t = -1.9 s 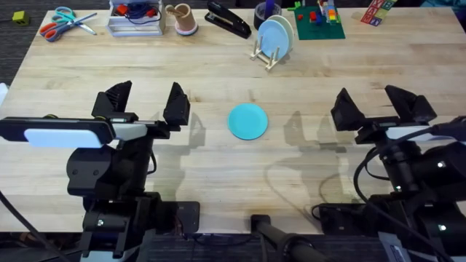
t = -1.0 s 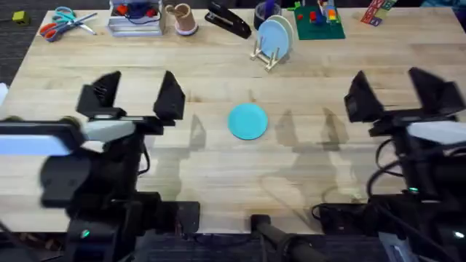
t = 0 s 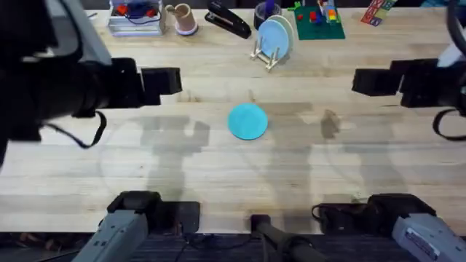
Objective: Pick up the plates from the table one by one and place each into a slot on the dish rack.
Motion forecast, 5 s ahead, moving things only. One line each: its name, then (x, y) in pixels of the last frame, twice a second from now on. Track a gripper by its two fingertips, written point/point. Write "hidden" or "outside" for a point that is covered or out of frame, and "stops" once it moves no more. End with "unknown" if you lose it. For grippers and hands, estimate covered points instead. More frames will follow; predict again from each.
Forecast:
robot's left gripper: (122, 81)/(167, 78) (138, 95)/(178, 92) (163, 93)/(163, 93) (205, 86)/(205, 86) (223, 107)/(223, 107) (226, 111)/(226, 111) (229, 109)/(229, 109) (235, 114)/(235, 114) stops
robot's right gripper: (361, 79)/(406, 77) (352, 82)/(395, 81) stops

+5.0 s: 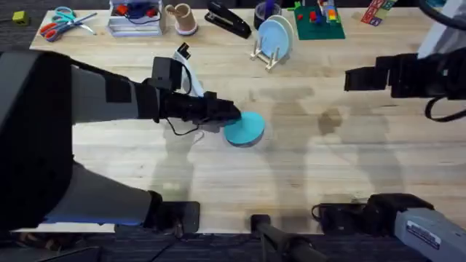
teal plate: (244, 127) (244, 127) (244, 127) (244, 127) (244, 127) (244, 127) (244, 127) (244, 127) (244, 124) (254, 118) (280, 107)
robot's left gripper: (238, 114)/(238, 114) (238, 114)/(238, 114) (238, 114)/(238, 114) (238, 114)/(238, 114) (238, 114)/(238, 114) (238, 114)/(238, 114) (238, 114)/(238, 114) (238, 114)/(238, 114) (238, 113)/(238, 113) (236, 109)/(236, 109) (220, 105)/(220, 105)
robot's right gripper: (352, 84)/(394, 83) (351, 93)/(391, 103) (333, 95)/(365, 115) (296, 100)/(323, 121) (268, 114)/(293, 137) (242, 120)/(266, 142) (238, 122)/(259, 143) (246, 131)/(252, 137) (246, 130)/(247, 131) (254, 121)/(255, 121) (283, 112)/(283, 112)

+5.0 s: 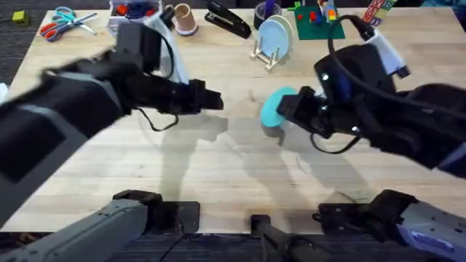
teal plate: (280, 107) (313, 63) (327, 23) (333, 3) hidden hidden (301, 0) (284, 9) (278, 18) (276, 27) (273, 36)
robot's left gripper: (220, 105)/(220, 105) (198, 86)/(198, 86) (164, 74)/(202, 79) stops
robot's right gripper: (283, 112)/(283, 112) (319, 70)/(319, 70) (342, 22)/(342, 22) outside outside outside outside (289, 4)/(289, 4) (287, 18)/(287, 18) (281, 33)/(281, 33) (278, 36)/(278, 36)

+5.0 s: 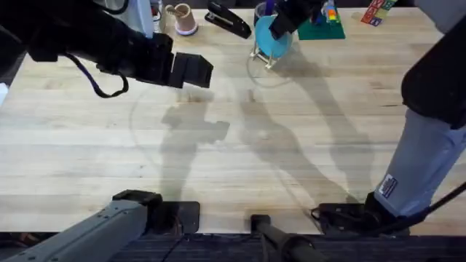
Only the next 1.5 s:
robot's right gripper: (278, 36)/(278, 36) (277, 36)/(278, 35) (275, 37)/(280, 34) (287, 26)/(297, 18)

